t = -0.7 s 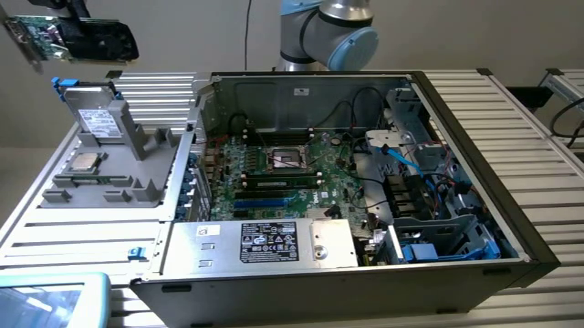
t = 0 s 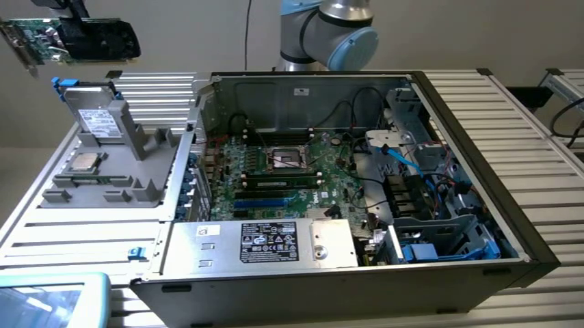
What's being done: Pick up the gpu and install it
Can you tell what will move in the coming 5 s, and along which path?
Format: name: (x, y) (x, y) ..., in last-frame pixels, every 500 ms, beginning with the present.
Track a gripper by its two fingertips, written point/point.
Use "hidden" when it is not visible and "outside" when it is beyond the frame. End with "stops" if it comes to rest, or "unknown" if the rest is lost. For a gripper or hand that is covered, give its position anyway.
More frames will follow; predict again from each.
graphics card: (71, 41) (71, 41) (75, 41) (86, 41) (97, 40) (107, 41) (117, 42) (130, 42) (148, 42) (165, 42) (182, 43)
gripper: (84, 29)/(79, 36) (84, 29)/(79, 36) (84, 29)/(79, 36) (90, 29)/(85, 35) (107, 29)/(103, 35) (122, 29)/(118, 35) (129, 30)/(125, 36) (142, 31)/(139, 37) (159, 31)/(156, 37) (176, 31)/(173, 37) (193, 31)/(191, 37)

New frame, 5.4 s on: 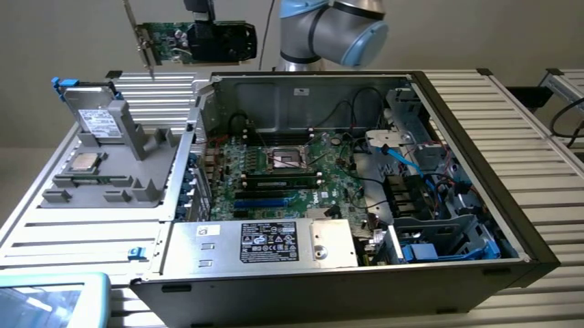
graphics card: (195, 43) (212, 43) (229, 43) (245, 43) (262, 44) (268, 44) (270, 44) stops
gripper: (206, 31)/(204, 37) (223, 31)/(222, 37) (239, 31)/(239, 37) (256, 31)/(256, 36) (272, 31)/(272, 36) (282, 30)/(283, 36) stops

